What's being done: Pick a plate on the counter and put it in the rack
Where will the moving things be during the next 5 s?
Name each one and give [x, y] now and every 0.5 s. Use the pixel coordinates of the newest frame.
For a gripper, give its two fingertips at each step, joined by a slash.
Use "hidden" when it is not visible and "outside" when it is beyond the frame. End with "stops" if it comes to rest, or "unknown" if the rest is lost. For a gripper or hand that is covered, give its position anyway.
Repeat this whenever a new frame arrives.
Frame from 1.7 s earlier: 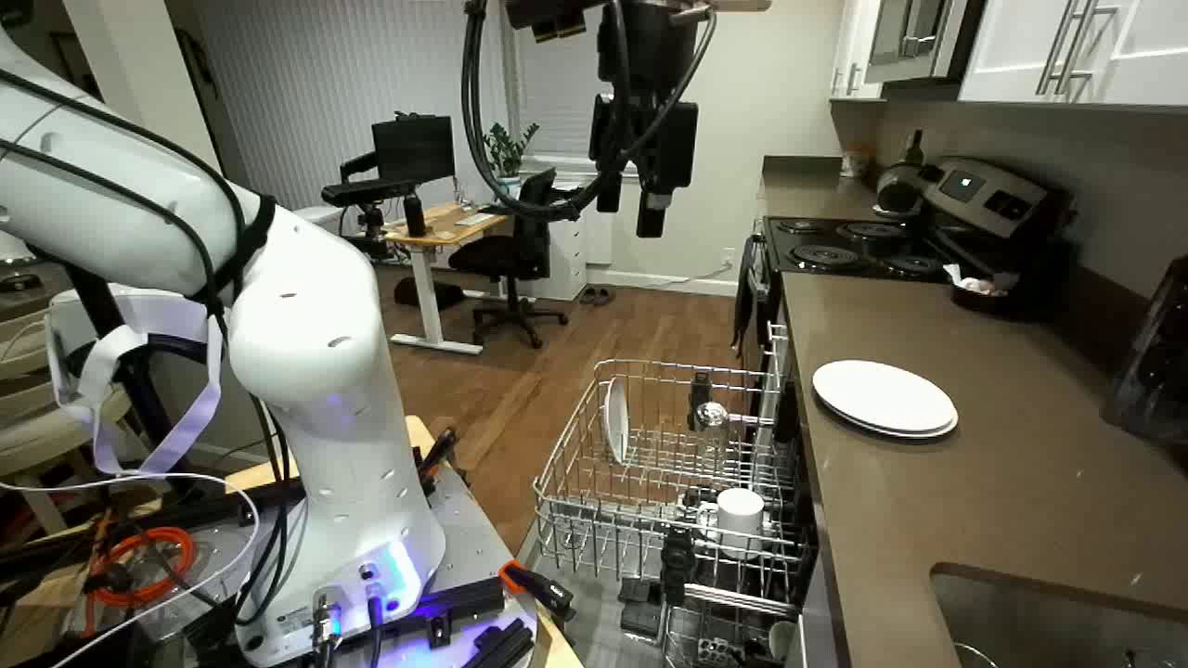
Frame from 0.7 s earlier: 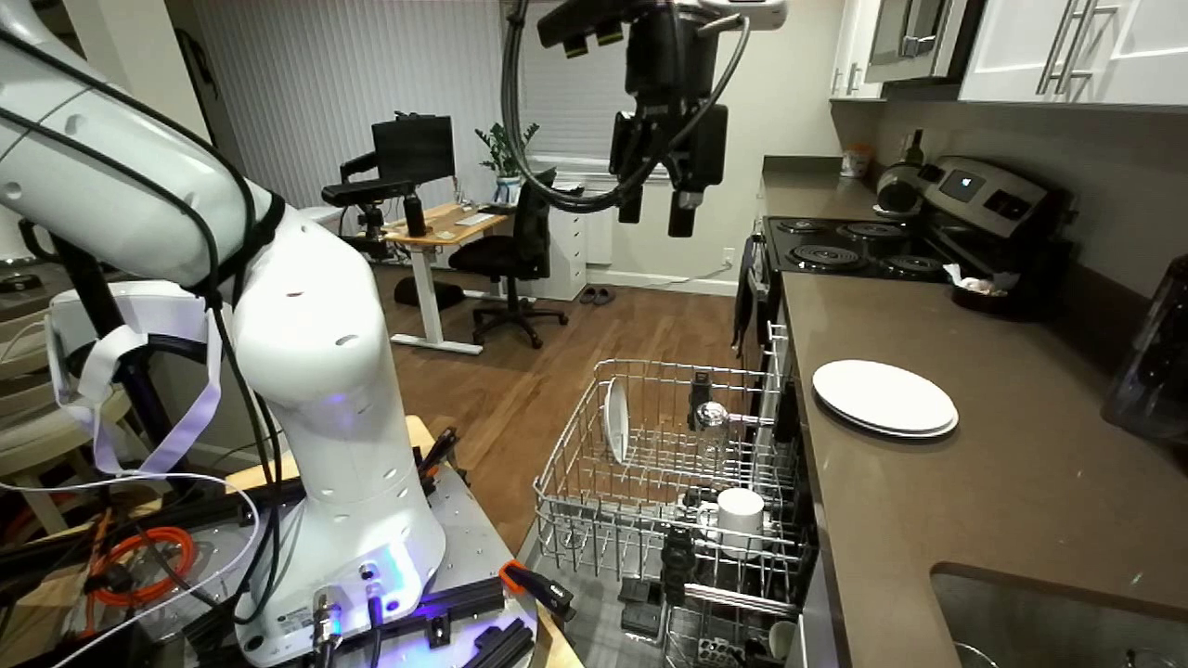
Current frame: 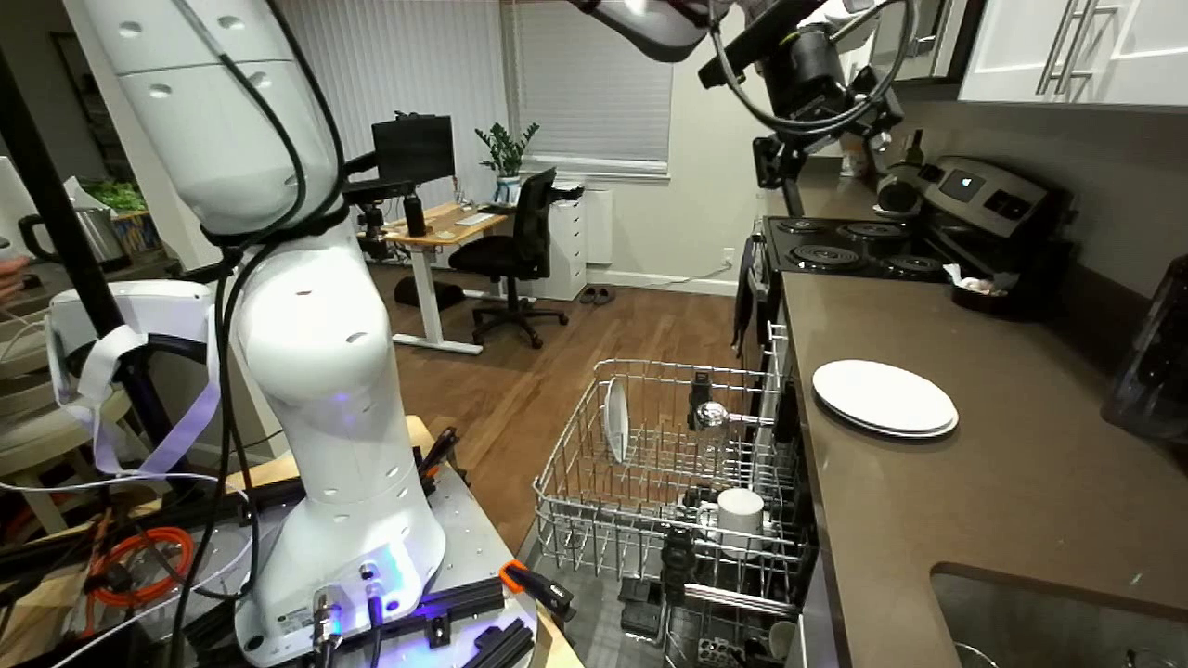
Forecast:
gripper: [882, 177]/[805, 214] [909, 190]/[843, 223] [902, 208]/[840, 237] [883, 273]/[829, 296] [878, 319]/[829, 341] [876, 328]/[831, 348] [872, 348]/[828, 368] stops

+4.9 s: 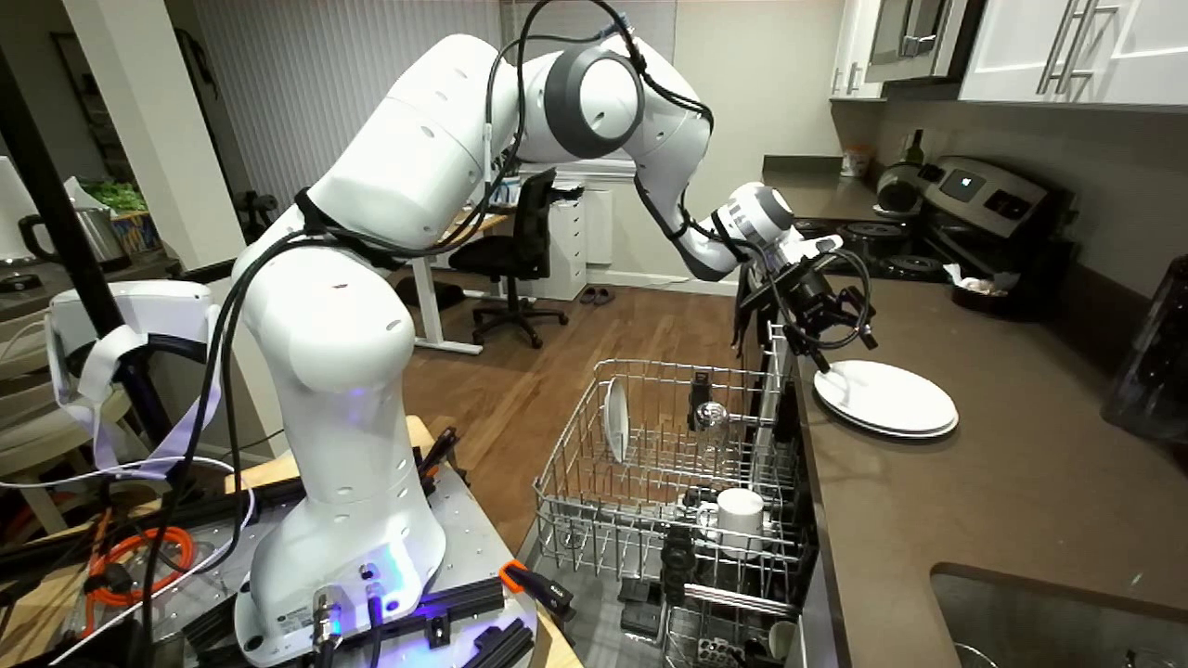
gripper: [873, 349]/[830, 370] [875, 348]/[832, 368] [875, 346]/[832, 365] [877, 343]/[834, 364] [872, 318]/[831, 340] [861, 331]/[821, 353] [858, 342]/[825, 359] stops

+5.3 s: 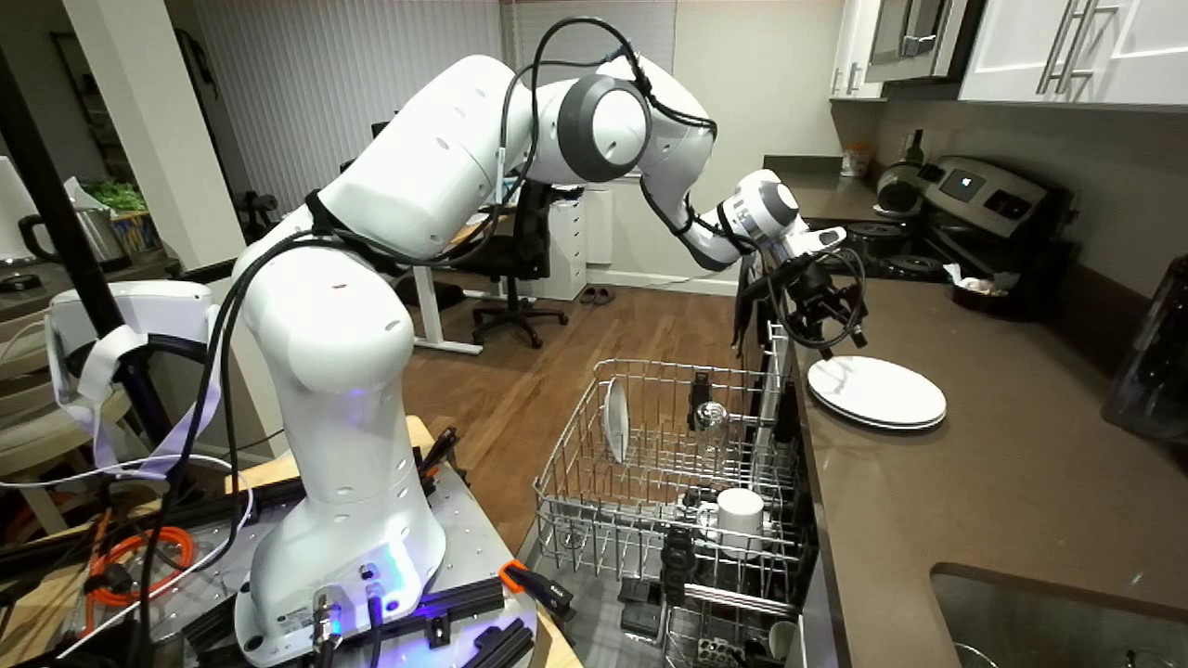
gripper: [863, 347]/[832, 358] [859, 342]/[827, 355] [854, 342]/[828, 352] [856, 341]/[825, 353] [855, 346]/[827, 356] [850, 349]/[823, 358] [840, 360]/[826, 364] [835, 364]/[827, 366] stops

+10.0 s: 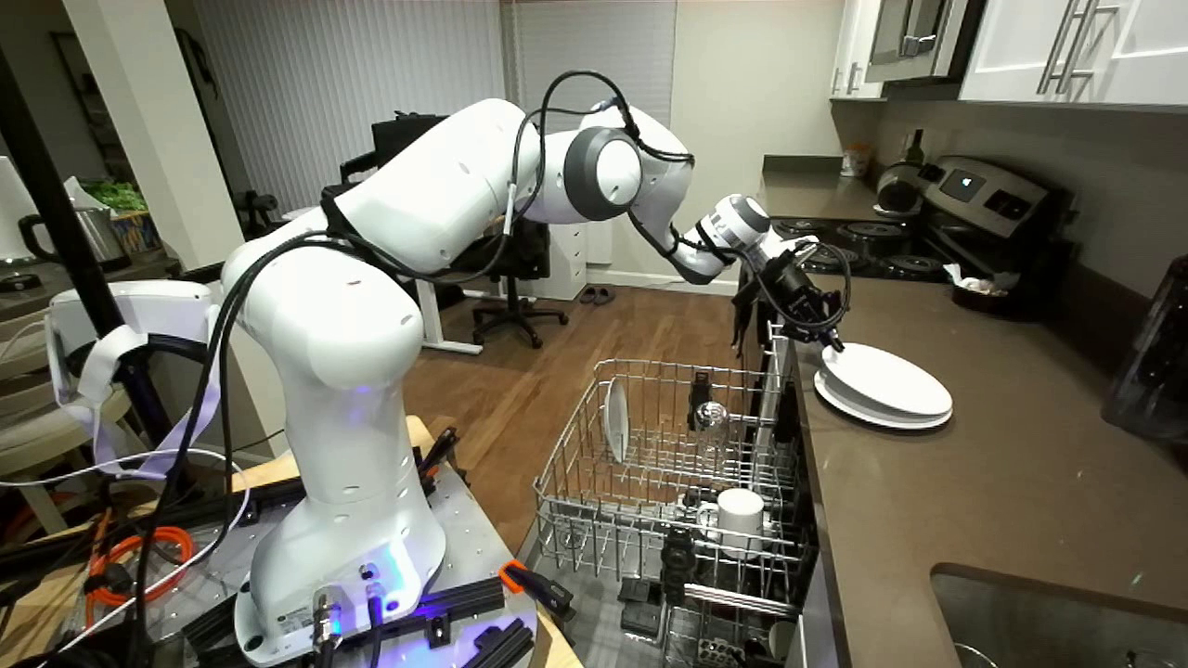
white plate: [887, 380] [879, 376] [862, 361] [849, 351] [853, 341] [850, 343] [834, 338] [808, 331] [783, 326] [755, 327] [736, 337]
gripper: [842, 351]/[839, 353] [836, 345]/[833, 347] [822, 327]/[819, 330] [811, 319]/[808, 322] [814, 308]/[812, 311] [810, 314]/[808, 316] [795, 311]/[793, 313] [772, 304]/[770, 306] [750, 297]/[748, 299] [727, 292]/[725, 294] [711, 299]/[709, 300]

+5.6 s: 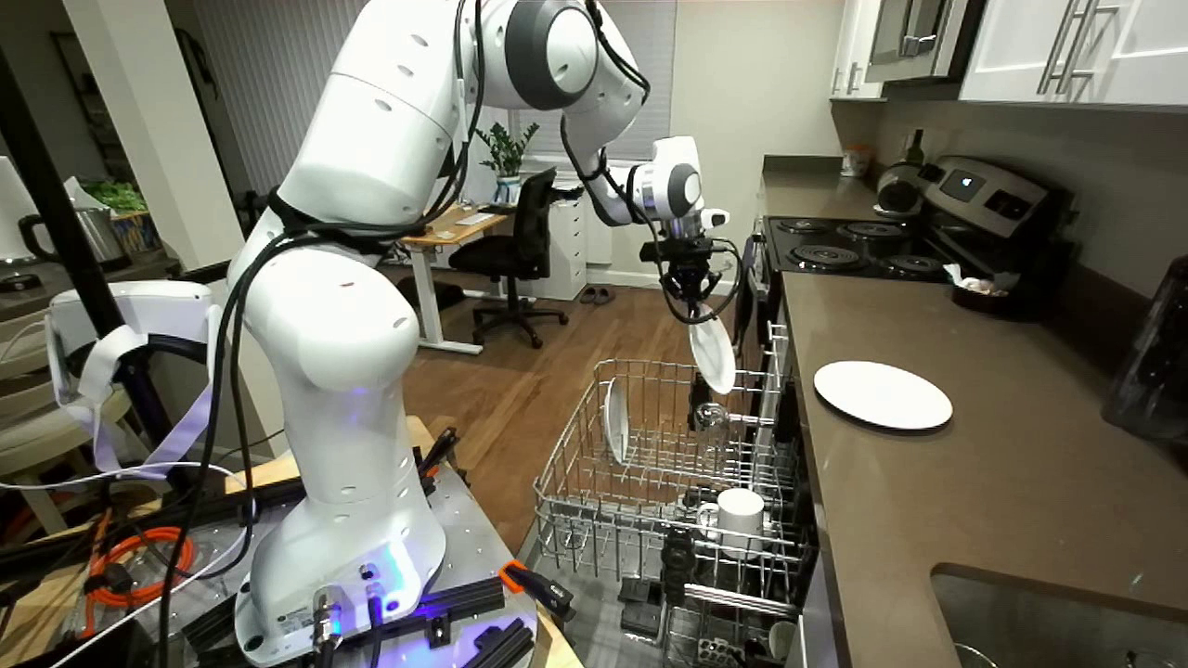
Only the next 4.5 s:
white plate: [713, 349] [709, 356] [704, 358] [688, 356] [667, 349] [642, 349] [636, 360] [633, 370] [632, 379] [631, 387]
gripper: [697, 316]/[694, 316] [693, 324]/[691, 324] [688, 328]/[685, 328] [673, 326]/[671, 326] [654, 318]/[652, 318] [635, 317]/[633, 317] [626, 328]/[624, 328] [631, 339]/[628, 338] [636, 352]/[634, 351] [632, 355]/[630, 354]

